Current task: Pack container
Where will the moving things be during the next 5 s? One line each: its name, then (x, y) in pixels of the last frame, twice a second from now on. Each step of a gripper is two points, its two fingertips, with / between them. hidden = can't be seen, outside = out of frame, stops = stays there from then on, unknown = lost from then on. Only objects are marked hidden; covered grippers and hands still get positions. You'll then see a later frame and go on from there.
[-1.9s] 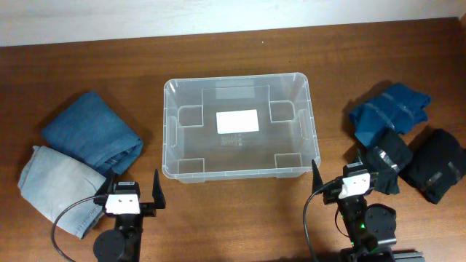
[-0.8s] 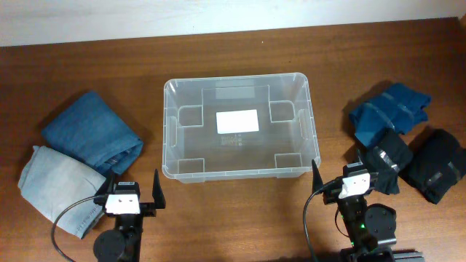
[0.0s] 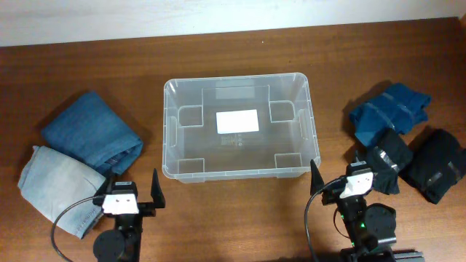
large black taped clothing bundle: (435, 165) (435, 165) (435, 165) (434, 164) (431, 161) (435, 146) (389, 71) (236, 92) (209, 122) (205, 135) (205, 135)
left gripper: (110, 170)/(155, 168) (102, 140)/(143, 141) (110, 114)/(145, 127) (113, 103)/(145, 122) (113, 103)/(145, 122) (114, 104)/(144, 124) (104, 116)/(130, 137) (92, 135)/(109, 159) stops
right gripper: (312, 160)/(357, 149) (333, 150)/(371, 132) (422, 158)/(435, 142) (454, 162)/(457, 147) (449, 162)/(450, 150) (447, 149)/(449, 141) (390, 76)/(390, 69) (240, 94)/(239, 87) (212, 116)/(211, 108) (204, 127)/(202, 114) (322, 115)/(326, 97)

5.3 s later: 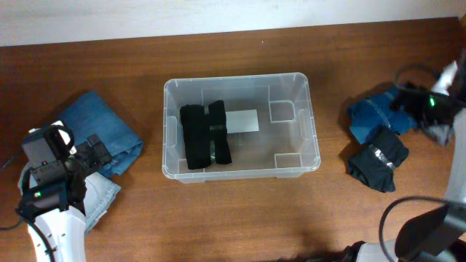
small black taped clothing bundle: (379, 161) (377, 162) (371, 163) (345, 121) (269, 120) (246, 138) stops
blue taped clothing bundle: (388, 113) (388, 113) (388, 113) (388, 113) (388, 113) (388, 113) (388, 113) (388, 113) (387, 107) (393, 72) (328, 89)
right gripper: (392, 108)/(401, 86) (377, 159)/(383, 134) (370, 162)/(373, 153) (342, 121)/(344, 113) (268, 124)/(267, 117) (284, 121)/(283, 105) (363, 90)/(369, 60) (399, 122)/(407, 106) (386, 116)/(389, 109) (389, 86)/(392, 78) (323, 105)/(324, 97)

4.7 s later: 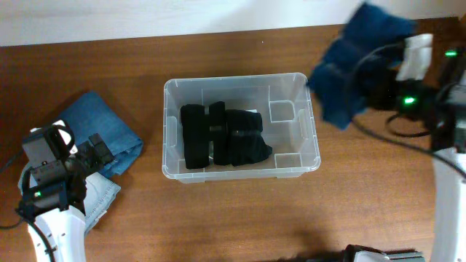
blue taped clothing bundle: (358, 64) (308, 105) (278, 130) stops
folded light blue jeans: (68, 191) (68, 191) (68, 191) (68, 191) (68, 191) (68, 191) (68, 189) (73, 182) (83, 174) (79, 151) (151, 107)
folded dark blue jeans: (93, 135) (93, 135) (93, 135) (93, 135) (93, 135) (93, 135) (93, 135) (96, 129) (100, 122) stops
left gripper: (96, 135)/(112, 159) (96, 135)/(112, 159) (96, 135)/(112, 159) (97, 135)/(113, 159) (82, 137)/(99, 160) (49, 178)/(57, 187) (55, 190)/(60, 197) (65, 182)/(68, 188) (75, 180)/(77, 184) (70, 155)/(71, 160) (143, 110)/(143, 115)
right gripper: (357, 90)/(358, 83) (301, 115)/(301, 106) (270, 126)/(267, 112) (271, 128)/(265, 111) (267, 118)/(260, 97) (281, 107)/(274, 82) (285, 107)/(277, 82) (285, 107)/(277, 82) (285, 107)/(277, 82) (305, 95)/(301, 65) (356, 85)/(362, 51)

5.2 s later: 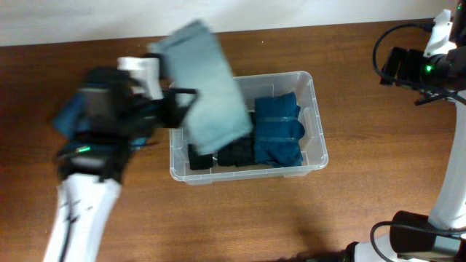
folded light blue jeans: (203, 87) (280, 124) (273, 127) stops
folded dark blue jeans: (103, 123) (103, 123) (103, 123) (103, 123) (103, 123) (103, 123) (105, 122) (112, 119) (102, 101) (213, 95) (232, 126)
left gripper: (197, 91)/(196, 97) (278, 120)/(280, 126) (258, 102)/(256, 124) (261, 86)/(253, 113) (266, 107)/(258, 130) (169, 111)/(172, 131) (75, 113)/(88, 129) (100, 125)/(104, 130) (93, 101)/(95, 106) (206, 107)/(205, 112) (220, 128)/(221, 134)

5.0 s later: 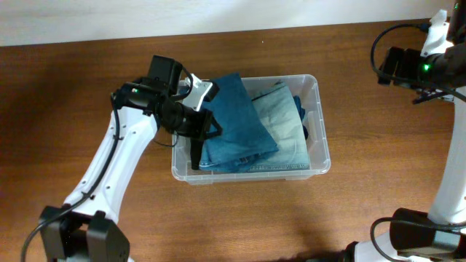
clear plastic bin: (250, 129) (250, 130) (250, 130) (255, 135) (260, 141) (260, 142) (259, 142) (252, 141) (242, 140) stops
blue taped clothing bundle: (282, 132) (282, 133) (282, 133) (287, 138) (293, 144) (293, 145) (292, 144) (285, 142) (275, 139) stops
folded light blue jeans: (275, 128) (274, 130) (274, 130) (278, 135) (284, 141) (285, 143) (283, 143) (277, 141) (269, 138) stops
folded dark blue jeans: (232, 126) (224, 127) (221, 128) (224, 134) (229, 141) (229, 142) (228, 142) (221, 143) (211, 144) stops
left gripper: (220, 128)/(221, 134) (209, 107)/(211, 128) (219, 83)/(213, 108) (205, 75)/(199, 100) (185, 69)/(181, 96) (144, 66)/(145, 92) (97, 63)/(104, 89) (88, 62)/(97, 88) (96, 66)/(104, 93) (124, 82)/(130, 110) (116, 109)/(137, 135)
right gripper: (379, 82)/(390, 48) (379, 82)/(390, 48) (379, 82)/(390, 48) (376, 83)/(387, 49) (372, 84)/(382, 49) (357, 102)/(364, 73) (339, 125)/(342, 103) (327, 118)/(333, 97) (323, 105)/(327, 80) (336, 93)/(342, 64) (329, 123)/(354, 91)

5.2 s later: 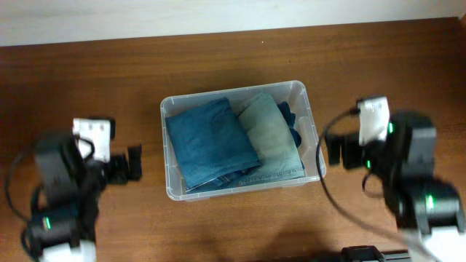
left gripper: (114, 119)/(140, 146) (114, 146)/(142, 162) (114, 146)/(142, 162) (115, 146)/(142, 163) (115, 146)/(143, 163) (115, 146)/(143, 163) (117, 161)/(161, 173) (119, 166)/(165, 174) stops
right gripper: (326, 135)/(358, 102) (331, 156)/(366, 132) (336, 158)/(376, 142) (328, 158)/(370, 144) (320, 157)/(364, 147) stops

